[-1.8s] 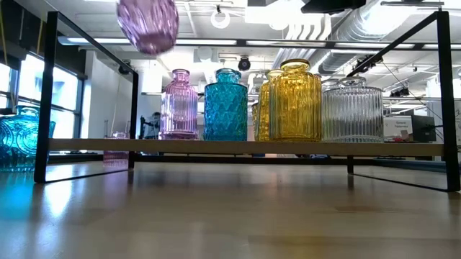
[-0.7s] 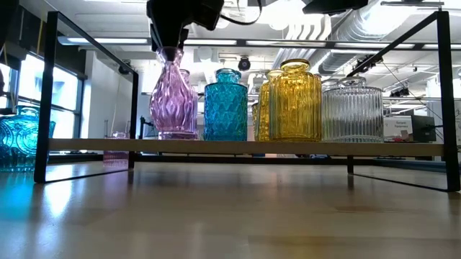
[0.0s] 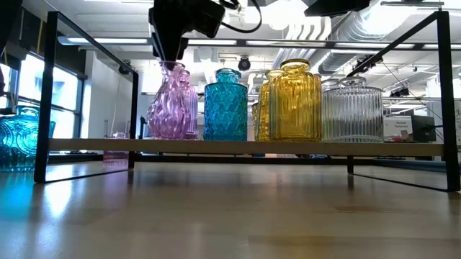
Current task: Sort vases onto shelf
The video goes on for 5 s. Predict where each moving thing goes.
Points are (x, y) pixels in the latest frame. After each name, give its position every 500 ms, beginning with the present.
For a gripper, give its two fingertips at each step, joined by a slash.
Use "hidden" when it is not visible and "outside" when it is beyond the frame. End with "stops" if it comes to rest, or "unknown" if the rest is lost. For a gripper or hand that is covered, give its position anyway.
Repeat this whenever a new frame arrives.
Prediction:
robot's left gripper: (171, 72)/(171, 68) (164, 72)/(164, 67) (162, 69)/(162, 64) (179, 48)/(179, 45) (173, 34)/(173, 34) (157, 56)/(157, 55) (153, 59)/(153, 59) (151, 63)/(151, 63) (156, 69)/(156, 69) (130, 13)/(130, 13) outside

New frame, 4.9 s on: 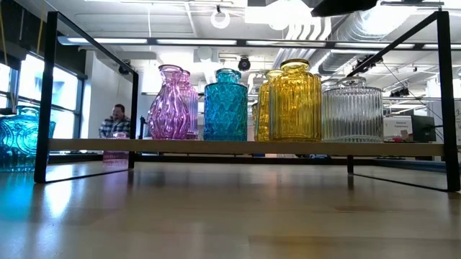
blue embossed medallion vase: (22, 140) (22, 140) (22, 140) (22, 140) (19, 140) (16, 122) (52, 60) (113, 10) (162, 2) (190, 16) (203, 50)
robot's left gripper: outside (18, 47)/(17, 47) (34, 86)/(27, 85) (34, 114)/(26, 116) (23, 119)/(21, 120) (19, 100)/(18, 100) (47, 38)/(46, 37) outside outside outside (203, 31)/(202, 30)
robot's right gripper: (312, 15)/(312, 15) outside stops

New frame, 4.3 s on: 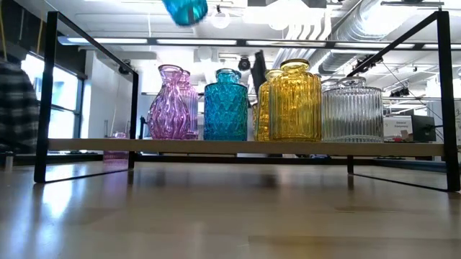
blue embossed medallion vase: (184, 3) (198, 36) (211, 70) (222, 97) stops
robot's left gripper: outside (191, 15)/(190, 14) (210, 44)/(210, 44) (220, 64)/(219, 64) (223, 65)/(220, 64) (221, 64)/(217, 60) (217, 40)/(215, 39) (188, 70)/(188, 70) (210, 75)/(210, 75) (202, 66)/(202, 66) (207, 55)/(207, 55)

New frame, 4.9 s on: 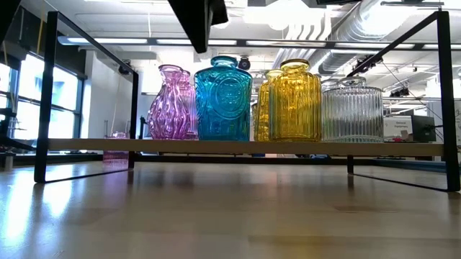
robot's left gripper: (204, 55)/(204, 55) (214, 57)/(214, 57) (215, 65)/(215, 65) (219, 65)/(219, 65) (218, 57)/(218, 57) outside (174, 13)/(174, 13) (133, 60)/(133, 60) (125, 102)/(125, 102) (126, 123)/(127, 123) (120, 133)/(121, 133)
robot's right gripper: outside outside outside outside outside (319, 1)/(319, 1) (320, 1)/(320, 1) (319, 1)/(319, 1) (321, 3)/(321, 3) (321, 4)/(321, 4) (323, 8)/(323, 8)

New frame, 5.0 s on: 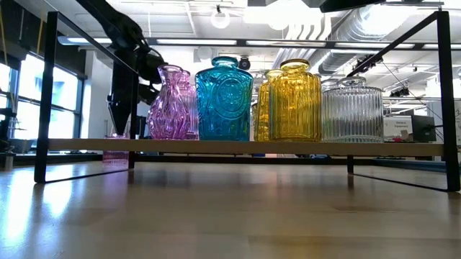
short pink ribbed vase: (117, 150) (108, 128) (98, 106) (88, 83) hidden hidden hidden (157, 46) (155, 68) (157, 92) (162, 98)
robot's left gripper: (120, 133)/(121, 133) (118, 136)/(118, 137) (113, 122)/(113, 122) (89, 73)/(89, 73) (95, 9)/(95, 8) outside outside (162, 5)/(161, 3) (147, 49)/(146, 48) (157, 72)/(156, 71) (164, 76)/(163, 75)

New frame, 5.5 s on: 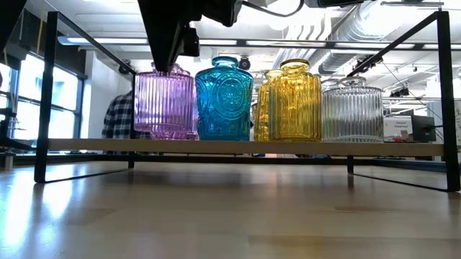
short pink ribbed vase: (164, 99) (161, 106) stops
robot's left gripper: (165, 77)/(165, 75) (166, 84)/(165, 83) (160, 85)/(157, 79) (161, 70)/(157, 64) (157, 36)/(156, 35) (158, 72)/(158, 71) (164, 75)/(164, 75) (159, 70)/(159, 70) (171, 31)/(171, 31) outside outside
robot's right gripper: (320, 2)/(320, 2) (320, 2)/(320, 2) (320, 2)/(320, 2) (320, 2)/(320, 2) (320, 2)/(320, 2) (320, 2)/(320, 2) (321, 4)/(321, 4) (321, 5)/(321, 5) (326, 2)/(326, 2) outside (341, 0)/(341, 0)

